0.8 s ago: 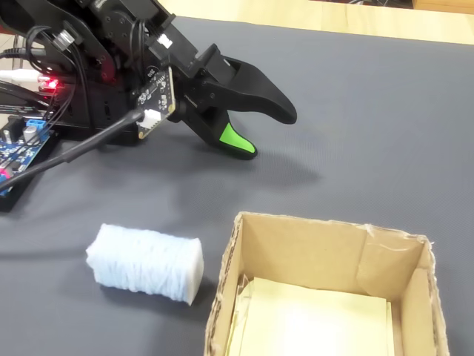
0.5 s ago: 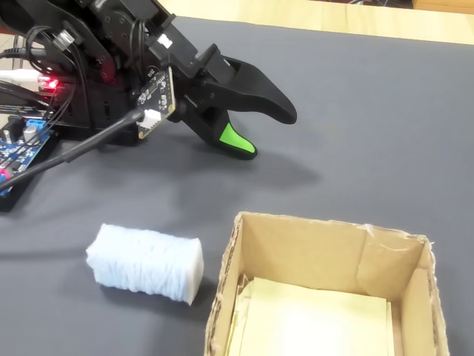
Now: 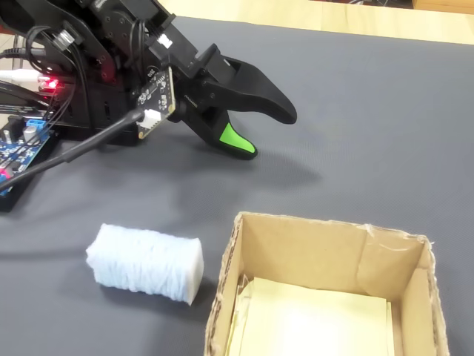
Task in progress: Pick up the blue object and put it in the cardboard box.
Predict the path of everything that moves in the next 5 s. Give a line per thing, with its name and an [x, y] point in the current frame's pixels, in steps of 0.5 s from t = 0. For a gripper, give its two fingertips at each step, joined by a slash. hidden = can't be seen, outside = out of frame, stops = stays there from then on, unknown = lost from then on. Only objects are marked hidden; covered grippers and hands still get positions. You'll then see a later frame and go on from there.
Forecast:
black robot gripper: [292, 119]/[253, 154] [292, 119]/[253, 154] [292, 119]/[253, 154] [292, 119]/[253, 154] [292, 119]/[253, 154] [294, 118]/[260, 152] [278, 132]/[257, 162] [240, 165]/[231, 175] [219, 188]/[215, 175] [184, 228]/[196, 204] [148, 278]/[170, 239]

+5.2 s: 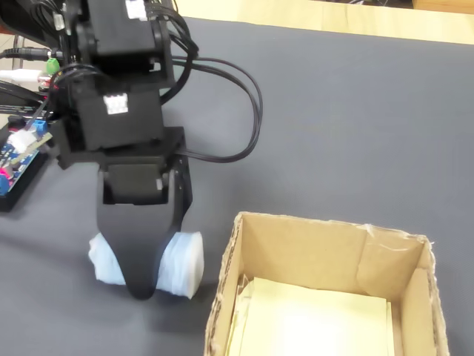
light blue yarn-wrapped block: [147, 260] [149, 289] [143, 271] [180, 232] [277, 195] [334, 212] [339, 257] [330, 295] [322, 326] stops
black robot gripper: [141, 296]/[163, 252] [158, 323]/[169, 283] [160, 300]/[167, 267] [205, 249]/[202, 234] [311, 202]/[283, 209] [351, 189]/[317, 214] [355, 165]/[322, 199] [364, 118]/[327, 158] [362, 85]/[321, 130] [312, 111]/[274, 147] [292, 121]/[254, 154]

